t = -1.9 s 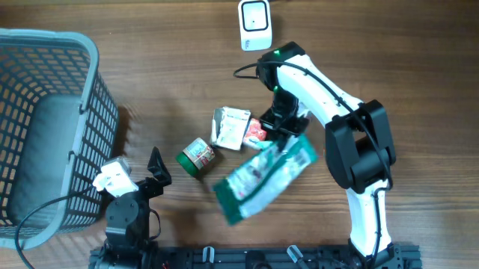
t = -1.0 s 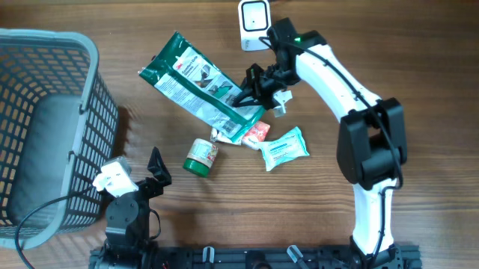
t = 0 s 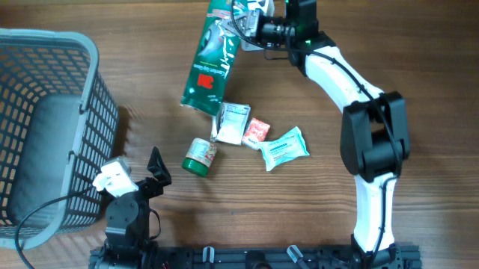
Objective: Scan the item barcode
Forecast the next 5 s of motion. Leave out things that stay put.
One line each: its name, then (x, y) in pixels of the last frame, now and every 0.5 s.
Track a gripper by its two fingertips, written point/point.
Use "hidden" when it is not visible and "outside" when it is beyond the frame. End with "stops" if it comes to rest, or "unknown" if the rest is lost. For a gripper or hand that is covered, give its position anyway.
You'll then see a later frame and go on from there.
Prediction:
green glove package: (214, 54) (293, 63) (372, 72) (436, 82) (437, 97) (439, 112) stops
teal wipes pack: (284, 149) (284, 149) (284, 149) (284, 149) (284, 149) (284, 149) (281, 148) (269, 141) (238, 126) (234, 116) (264, 69)
robot's right gripper: (225, 24)/(226, 24) (257, 31)/(257, 31) (318, 7)/(318, 7) outside (476, 40)/outside (281, 122)/(298, 146) (279, 138)/(285, 148) (274, 128)/(275, 128) (241, 124)/(240, 124) (231, 114)/(231, 113) (265, 58)/(266, 58)

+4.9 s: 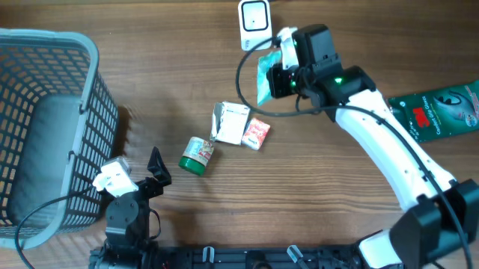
teal wipes pack: (268, 77) (249, 39) (233, 28) (224, 17) (226, 11) (292, 27) (400, 58) (423, 82) (445, 106) (458, 121) (458, 121)
robot's right gripper: (269, 72)/(271, 72) (254, 29)/(255, 29) (223, 31)/(224, 33) (237, 16)/(237, 17) (230, 18)/(230, 19) (267, 5)/(267, 6) (448, 87)/(448, 89) (356, 54)/(378, 84) (263, 123)/(288, 104) (251, 142)/(262, 117) (253, 138)/(265, 116)

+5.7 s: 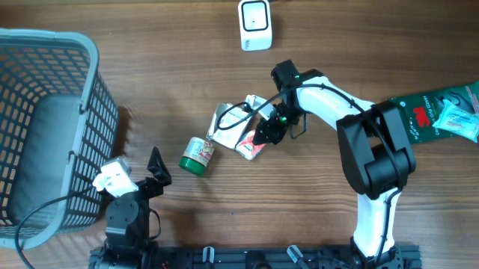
small red packet: (251, 144) (251, 152) (240, 111) (241, 50) (267, 9) (344, 29) (402, 87) stops
robot's right gripper: (255, 142)/(256, 141) (261, 157)/(263, 157) (248, 138)/(249, 139) outside (255, 7)/(256, 7) (387, 38)/(389, 38) (389, 70)/(420, 87) (250, 102)/(278, 116) (224, 130)/(254, 147) (200, 139)/(231, 157) (177, 154)/(207, 171)

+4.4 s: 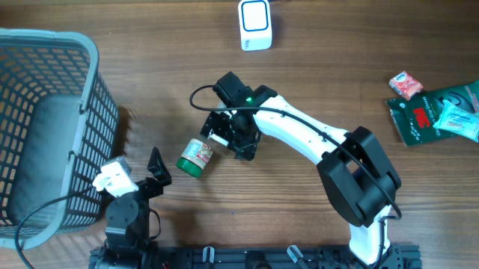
white packet: (228, 126) (231, 123) (231, 123) (231, 123) (232, 123) (237, 122) stops
green-lidded jar: (195, 158) (194, 159) (195, 158) (196, 159) (198, 159) (207, 189) (205, 195) (203, 194) (200, 192) (200, 191) (216, 177)
robot's right gripper: (203, 139)/(234, 156) (182, 153)/(213, 170) (187, 156)/(202, 165) (191, 143)/(206, 155) (190, 139)/(204, 153) (199, 178)/(217, 197) (217, 152)/(246, 171) (210, 193)/(241, 171) (190, 209)/(217, 180) (192, 204)/(213, 180) (200, 194)/(223, 173)

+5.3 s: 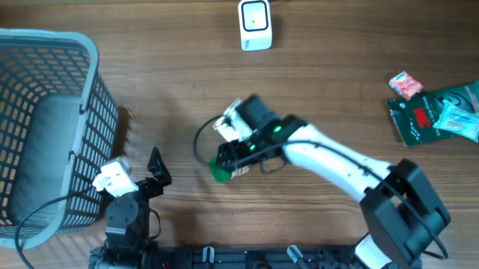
green-lidded jar: (228, 167) (247, 161) (271, 160) (263, 158) (266, 160) (268, 161) (267, 162) (268, 176) (271, 192) (276, 204) (276, 207)
robot's right gripper: (220, 163)/(244, 155) (238, 156)/(260, 153) (257, 147)/(285, 146) (265, 139)/(299, 148) (252, 171)/(284, 187) (253, 171)/(288, 173) (257, 186)/(288, 176) (258, 188)/(281, 180) (266, 226)/(290, 222) (266, 228)/(295, 228) (254, 205)/(291, 202)

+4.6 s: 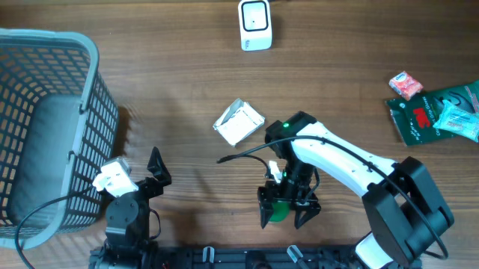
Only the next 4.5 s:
green-lidded jar: (277, 207) (276, 207) (275, 207) (275, 207) (275, 207) (275, 207) (274, 207) (273, 207) (272, 207) (259, 196)
robot's right gripper: (264, 226)/(295, 227) (245, 188)/(283, 184) (228, 136)/(266, 129) (267, 138)/(311, 131) (314, 163)/(360, 155) (295, 177)/(337, 178) (253, 201)/(292, 192) (252, 219)/(288, 212) (256, 212)/(284, 211) (242, 209)/(267, 206)

